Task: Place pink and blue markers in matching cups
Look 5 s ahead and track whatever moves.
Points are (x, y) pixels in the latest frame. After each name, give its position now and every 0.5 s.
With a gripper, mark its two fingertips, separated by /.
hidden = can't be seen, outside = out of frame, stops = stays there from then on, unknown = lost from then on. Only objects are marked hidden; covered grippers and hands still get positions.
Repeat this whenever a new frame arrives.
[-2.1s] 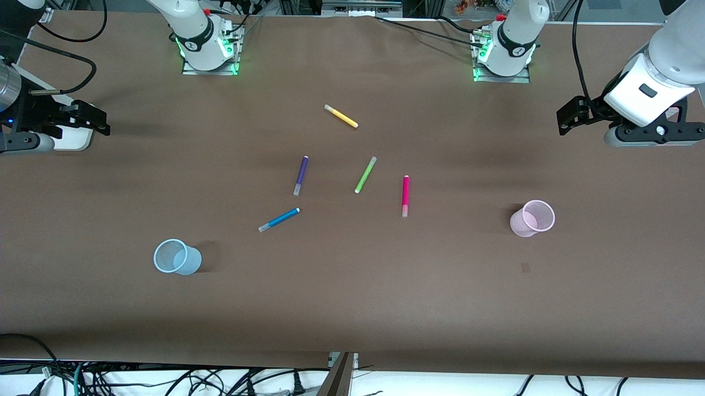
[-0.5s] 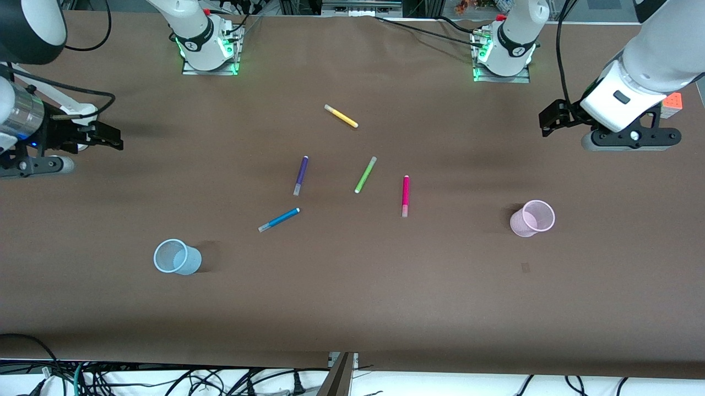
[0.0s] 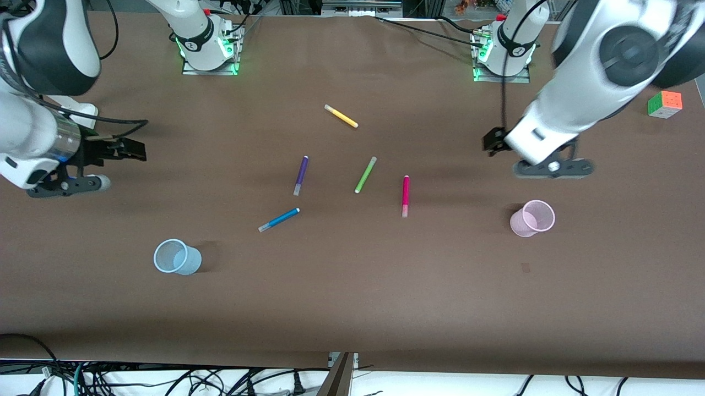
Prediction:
pink marker: (405, 196) hidden hidden hidden hidden hidden hidden (488, 202) (513, 210) (533, 220) (532, 222)
blue marker: (279, 220) (279, 220) (279, 220) (279, 220) (279, 220) (279, 220) (279, 220) (279, 220) (279, 222) (275, 229) (260, 233)
robot's left gripper: (492, 151)/(532, 151) (443, 184)/(478, 185) (413, 194)/(443, 194) (397, 196)/(425, 197) (398, 199)/(419, 200) (405, 201)/(411, 201) (409, 202)/(414, 202) (462, 199)/(469, 201) (504, 210)/(510, 214) (522, 222)/(526, 228) (521, 222)/(523, 228)
robot's right gripper: (104, 162)/(143, 157) (148, 196)/(184, 188) (197, 212)/(230, 200) (218, 231)/(243, 209) (241, 241)/(256, 214) (254, 245)/(262, 216) (260, 241)/(266, 213) (261, 239)/(266, 212) (267, 233)/(270, 219) (268, 231)/(269, 226) (236, 233)/(238, 227)

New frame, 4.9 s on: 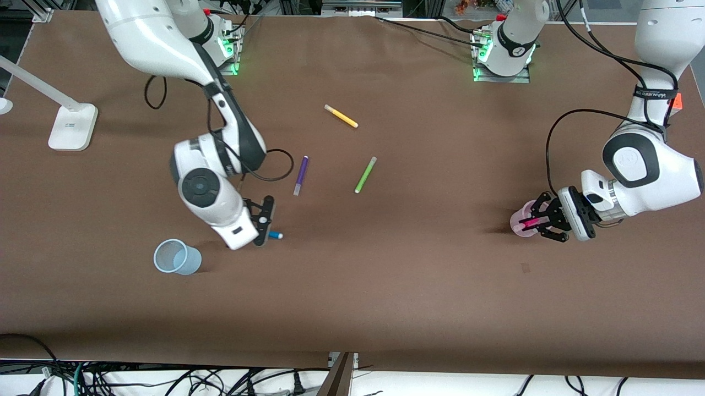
blue marker: (260, 233) hidden hidden hidden hidden hidden (169, 261) stops
robot's left gripper: (521, 223)/(524, 229) (527, 217)/(529, 223) (529, 205)/(538, 228) (551, 187)/(572, 215) (561, 148)/(600, 166) (558, 131)/(601, 138) (554, 129)/(597, 136) (544, 125)/(588, 133) (556, 124)/(601, 130) stops
robot's right gripper: (247, 234)/(248, 228) (178, 233)/(180, 227) (128, 235)/(130, 229) (120, 247)/(121, 241) (127, 255)/(128, 249) (130, 272)/(134, 243) (123, 278)/(140, 244) (112, 252)/(149, 230) (104, 213)/(145, 205) (80, 175)/(121, 172) (47, 139)/(88, 139)

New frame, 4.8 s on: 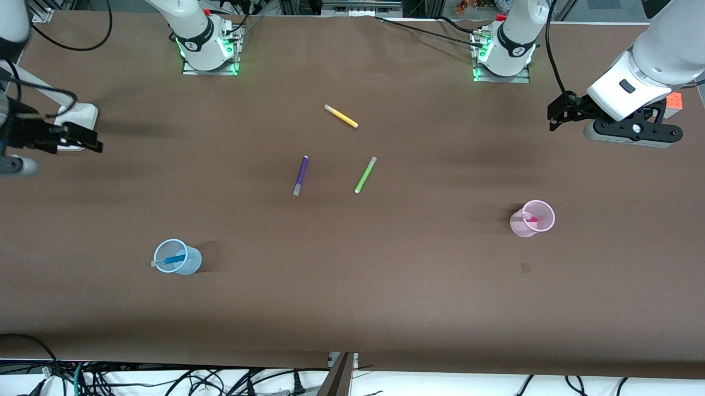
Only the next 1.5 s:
robot's right gripper: (58, 149)/(99, 148) (54, 134)/(97, 132) (50, 136)/(93, 135) (49, 138)/(91, 137)

